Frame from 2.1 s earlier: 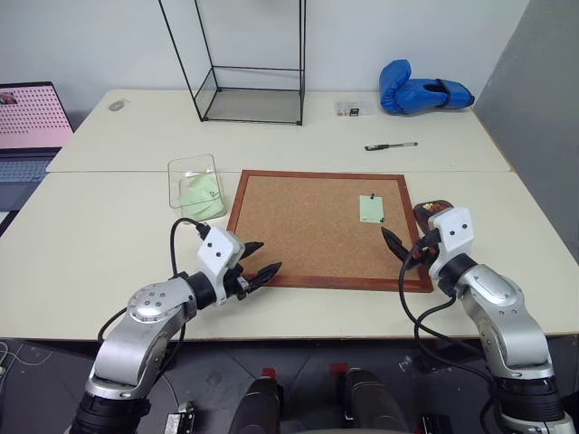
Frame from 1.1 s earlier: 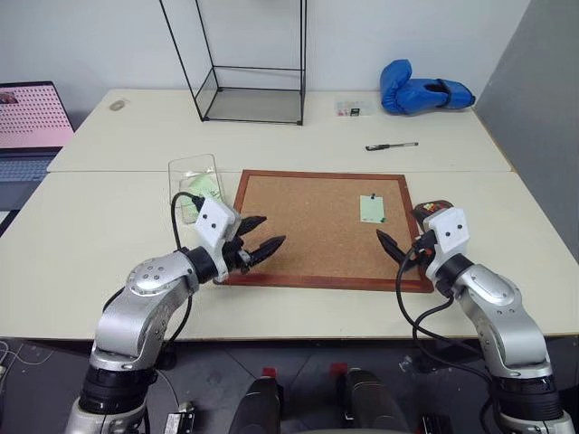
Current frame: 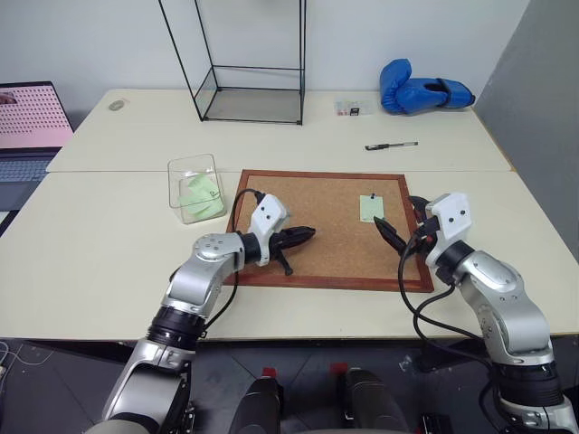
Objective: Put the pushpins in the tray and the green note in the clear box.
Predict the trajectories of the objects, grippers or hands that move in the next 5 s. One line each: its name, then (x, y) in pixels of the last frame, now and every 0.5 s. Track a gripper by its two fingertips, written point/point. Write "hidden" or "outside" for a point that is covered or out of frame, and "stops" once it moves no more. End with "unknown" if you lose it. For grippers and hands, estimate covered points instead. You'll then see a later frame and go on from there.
blue pushpin: (373, 196) (373, 196) (373, 196) (373, 195) (373, 191) (383, 183) hidden hidden (441, 217) hidden hidden
left gripper: (314, 229)/(316, 231) (321, 237)/(323, 240) stops
right gripper: (374, 216)/(408, 196) (367, 206)/(399, 189) (362, 197)/(385, 184) (370, 197)/(375, 193) (372, 192)/(375, 189) (382, 183)/(384, 180) (424, 201)/(427, 199) (442, 214)/(453, 206) (429, 215)/(453, 198) (387, 215)/(419, 199) (379, 218)/(390, 212)

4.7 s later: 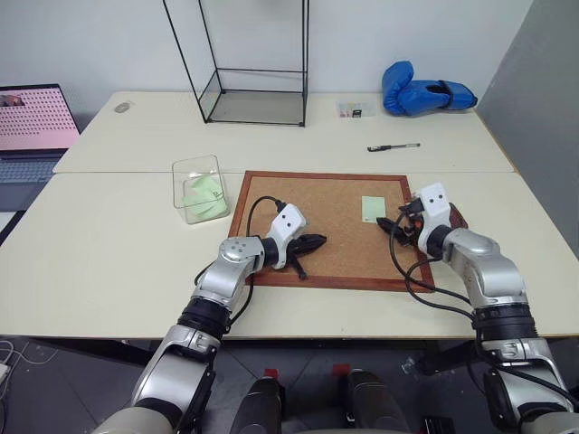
green pushpin: hidden (383, 220) (385, 208) hidden hidden (443, 220) (443, 220) (443, 220) (443, 220) hidden hidden
green paper note: (374, 209) (374, 209) (374, 209) (374, 209) (374, 209) (374, 209) (374, 209) (374, 209) (373, 209) (362, 208) (355, 209)
left gripper: (325, 236)/(327, 239) (325, 236)/(327, 239) (325, 237)/(327, 239) (324, 237)/(326, 240) (324, 237)/(326, 240) (324, 237)/(326, 240) (324, 237)/(326, 240) (324, 237)/(326, 240) (324, 237)/(326, 240) (325, 236)/(327, 239) (319, 226)/(324, 233)
right gripper: (376, 218)/(399, 207) (380, 219)/(384, 216) (383, 207)/(386, 205) (416, 206)/(418, 204) (447, 218)/(451, 215) (439, 220)/(456, 207) (407, 219)/(430, 203) (364, 220)/(382, 208) (360, 220)/(367, 214) (356, 209)/(359, 206) (351, 205)/(353, 201)

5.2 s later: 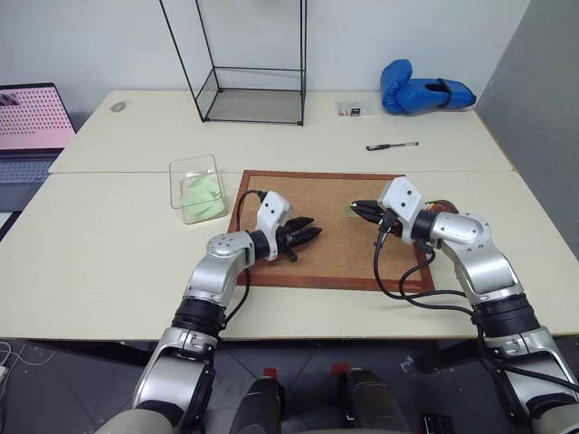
green paper note: (355, 210) (349, 208) (345, 207) (343, 207) (346, 206) (350, 210) (347, 211) (345, 212) (298, 195) (239, 176) (180, 157)
left gripper: (314, 219)/(322, 229) (323, 201)/(340, 222) (333, 197)/(350, 218) (337, 203)/(350, 217) (341, 210)/(348, 216) (343, 214)/(347, 216) (341, 214)/(344, 217) (338, 215)/(342, 218) (292, 201)/(295, 203) (233, 183)/(236, 185) (175, 165)/(177, 167)
right gripper: (350, 206)/(352, 203) (346, 204)/(348, 199) (342, 201)/(345, 197) (343, 196)/(346, 191) (349, 189)/(352, 184) (365, 180)/(370, 175) (404, 201)/(414, 192) (443, 222)/(458, 210) (399, 220)/(418, 203) (353, 221)/(369, 195) (306, 222)/(320, 187)

